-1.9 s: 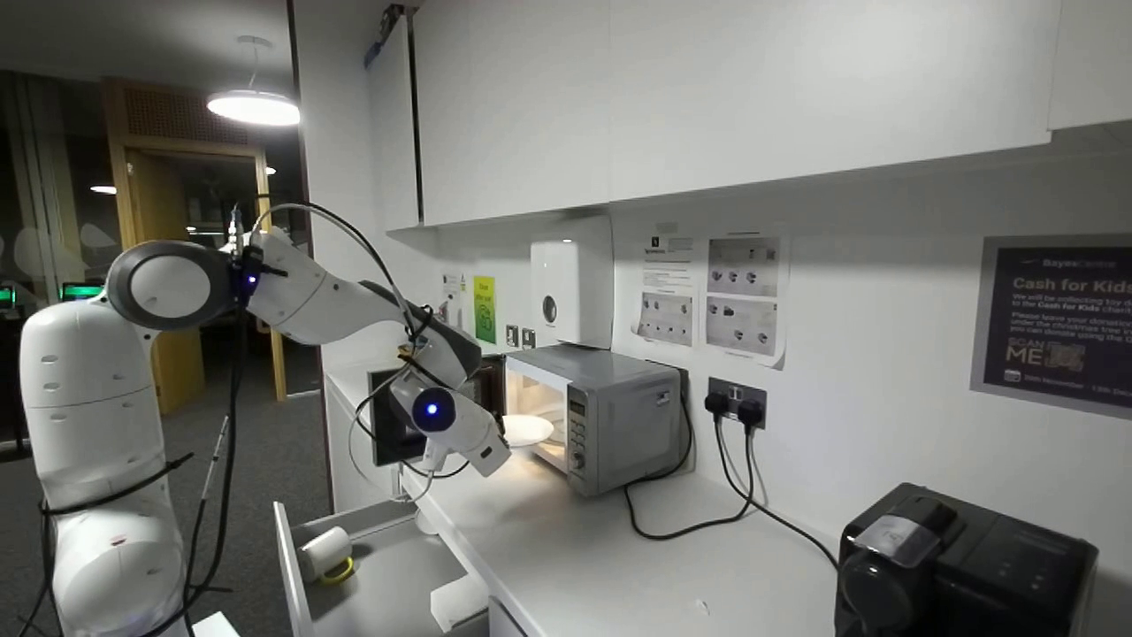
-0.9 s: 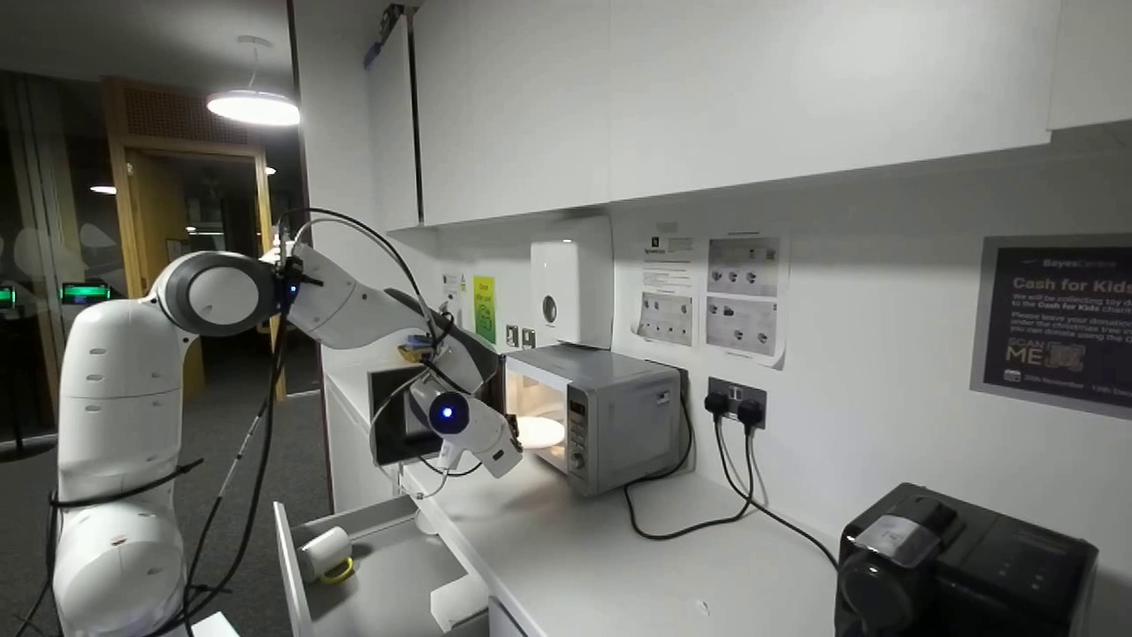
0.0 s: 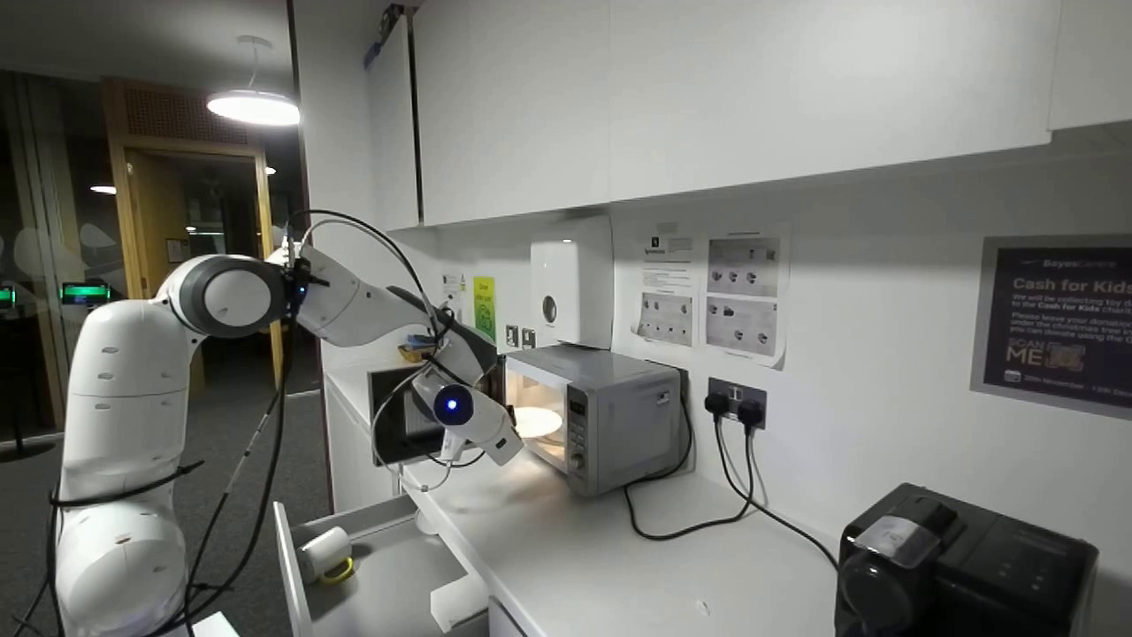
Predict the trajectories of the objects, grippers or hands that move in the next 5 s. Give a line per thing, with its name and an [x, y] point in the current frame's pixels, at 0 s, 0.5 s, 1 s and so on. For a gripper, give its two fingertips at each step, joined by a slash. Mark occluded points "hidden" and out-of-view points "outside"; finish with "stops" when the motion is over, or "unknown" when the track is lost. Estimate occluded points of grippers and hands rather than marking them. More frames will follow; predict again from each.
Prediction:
gripper: [516, 442]/[516, 440] [524, 441]/[524, 439] [532, 440]/[533, 438] [533, 440]/[533, 438] [533, 439]/[534, 438] [537, 440]/[537, 438] [539, 441]/[539, 440] [539, 441]/[539, 439] [539, 442]/[539, 441] [539, 446]/[539, 444] [540, 449]/[540, 433]

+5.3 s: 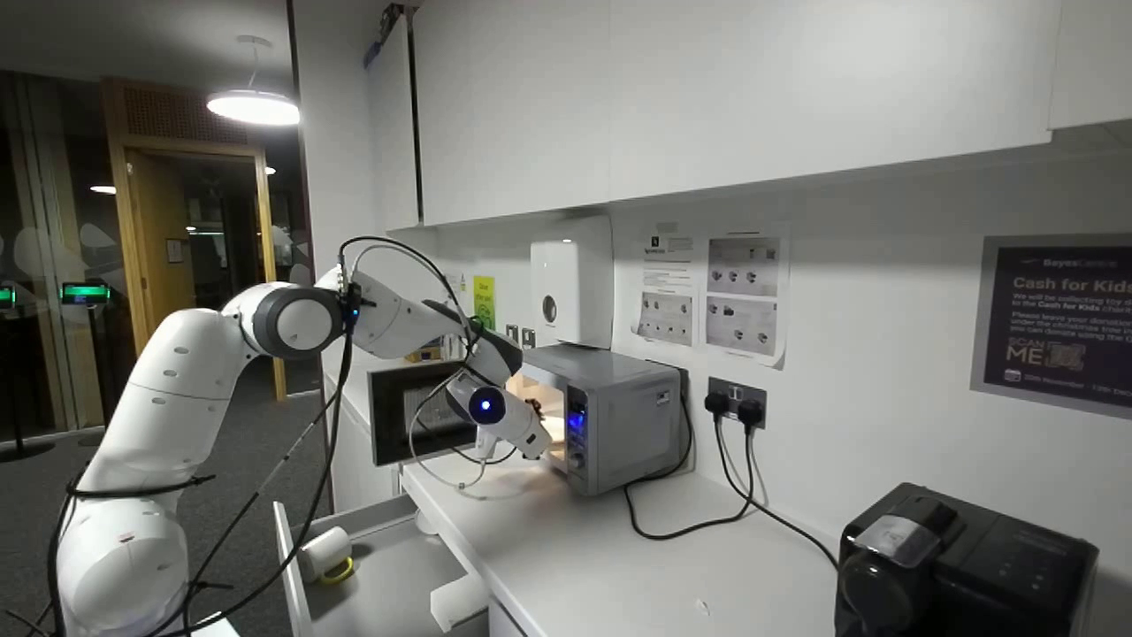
gripper: [541, 451]/[541, 423] [539, 453]/[540, 418] [527, 456]/[528, 421] [511, 470]/[509, 434] [502, 483]/[492, 453] [496, 460]/[490, 450] [488, 451]/[488, 451] [488, 441]/[488, 440] [488, 438]/[488, 438] [488, 439]/[488, 439] [495, 448]/[495, 448]

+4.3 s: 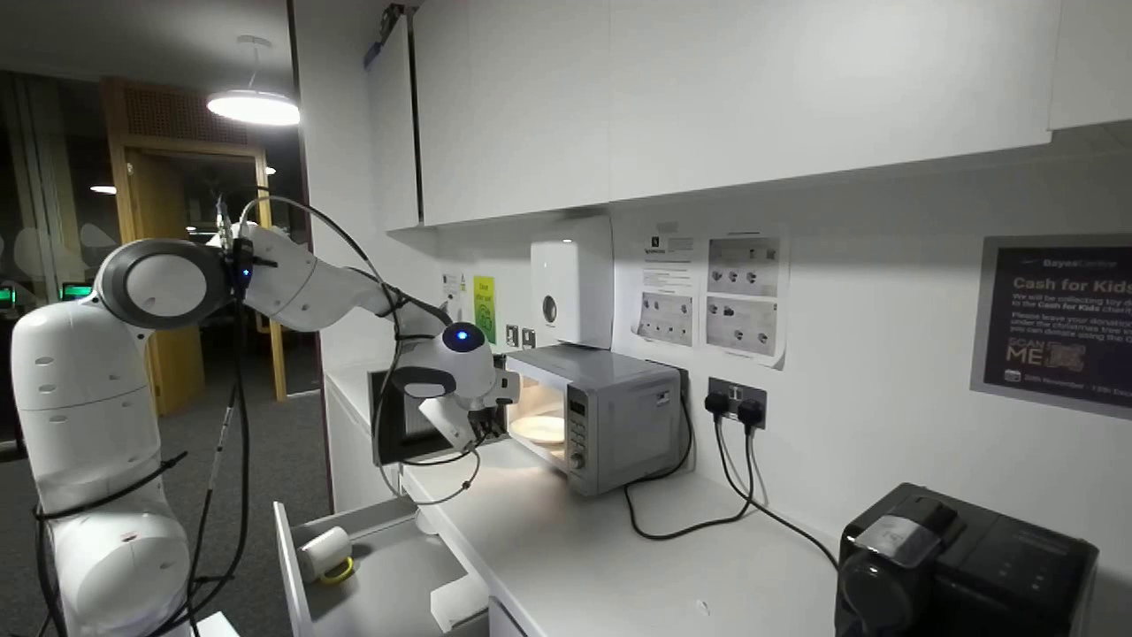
gripper: [488, 438]/[488, 438] [489, 445]/[489, 445] [500, 447]/[500, 447] [500, 443]/[500, 443] [507, 440]/[506, 440] [509, 444]/[509, 443] [514, 443]/[513, 443] [521, 443]/[521, 443] [528, 439]/[528, 439] stops

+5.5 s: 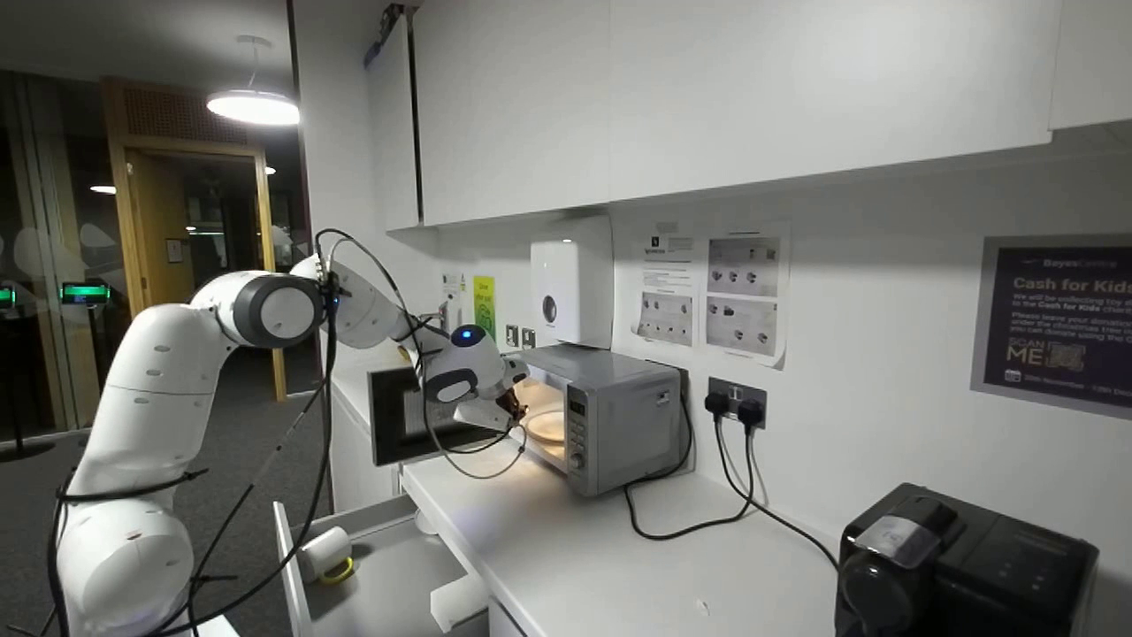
gripper: [516, 425]/[515, 425] [485, 426]/[484, 426] [453, 427]/[452, 426] [443, 404]/[443, 404] [441, 376]/[440, 376] [427, 352]/[427, 352] [411, 351]/[411, 351] [405, 350]/[405, 350] [401, 361]/[401, 361] [404, 369]/[404, 369] [411, 373]/[411, 373]

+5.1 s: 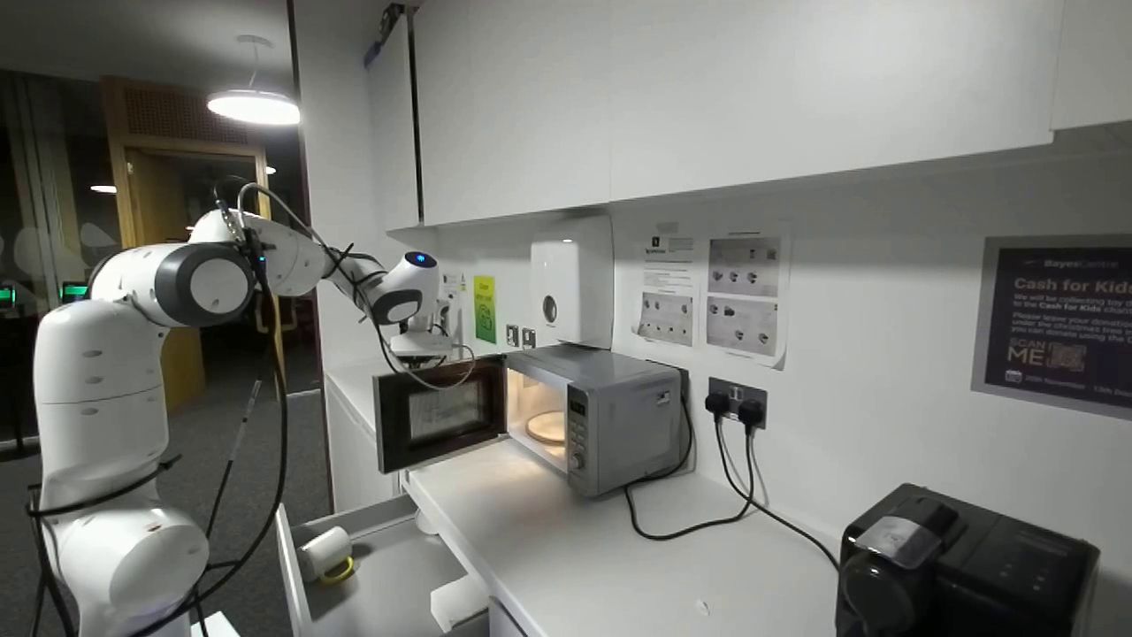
microwave door: [442, 410] [446, 412] [455, 416] [471, 419] [487, 421] [506, 421] [514, 421] [522, 421] [529, 419] stops
gripper: [415, 373]/[414, 373] [426, 374]/[425, 374] [439, 373]/[439, 373] [455, 382]/[454, 382] [471, 389]/[471, 389] [495, 391]/[495, 391] [507, 393]/[507, 393] [526, 388]/[526, 388] [536, 393]/[536, 393] stops

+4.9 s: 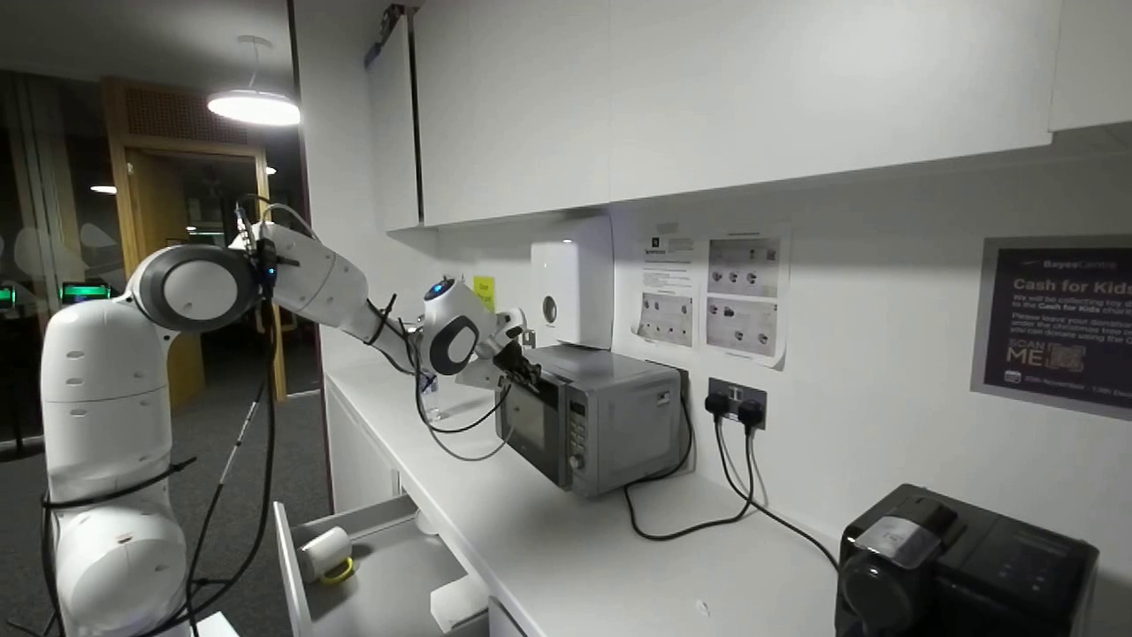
gripper: [541, 388]/[541, 388] [541, 388]/[541, 388] [542, 389]/[542, 389] [545, 388]/[545, 388] [548, 389]/[548, 389] [548, 391]/[548, 391] [550, 408]/[549, 408] [534, 417]/[534, 417] [511, 415]/[511, 415] [486, 414]/[486, 414] [466, 411]/[466, 411]

